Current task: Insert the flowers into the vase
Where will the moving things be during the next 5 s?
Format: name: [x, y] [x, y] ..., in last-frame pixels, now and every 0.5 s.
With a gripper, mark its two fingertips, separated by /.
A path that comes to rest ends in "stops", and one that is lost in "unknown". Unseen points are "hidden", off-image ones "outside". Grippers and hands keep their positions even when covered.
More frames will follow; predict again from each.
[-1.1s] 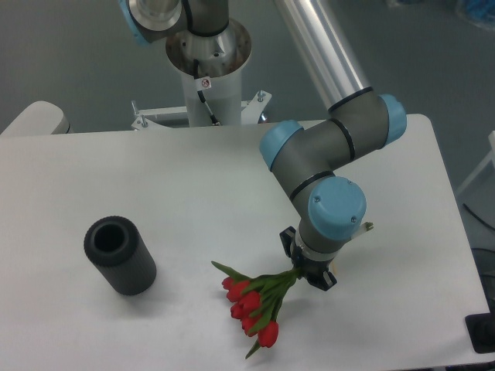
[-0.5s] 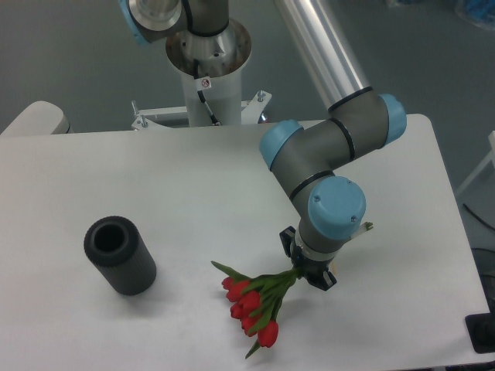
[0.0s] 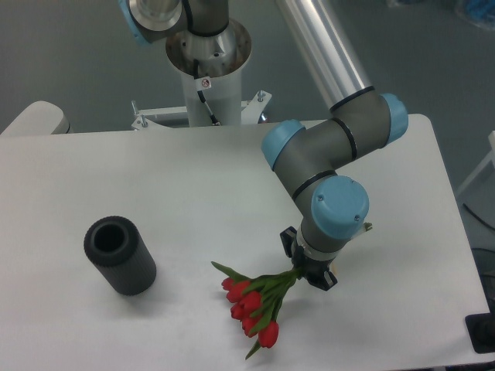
red tulip bouquet: [272, 294] [249, 297] [200, 304] [156, 274] [113, 244] [85, 210] [59, 194] [40, 197] [42, 207] [49, 219] [67, 237]
gripper: [300, 272]/[300, 272] [276, 276]/[276, 276] [224, 281]/[224, 281] [186, 277]/[186, 277] [134, 247]/[134, 247] [104, 225]/[104, 225] [81, 212]/[81, 212] [56, 212]/[56, 211] [61, 222]/[61, 222] [71, 231]/[70, 228] [90, 248]/[87, 238]

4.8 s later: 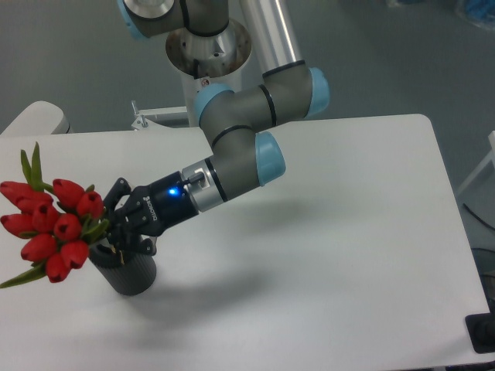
red tulip bouquet: [63, 231] [75, 248] [88, 249] [101, 243] [108, 240] stops
gripper: [84, 241]/[82, 234] [100, 258]/[95, 243] [104, 261]/[97, 239] [114, 261]/[104, 233] [148, 263]/[127, 218] [170, 258]/[145, 214] [268, 273]/[233, 237] [308, 291]/[269, 259] [329, 290]/[292, 260] [331, 290]/[298, 257] [326, 290]/[297, 255]

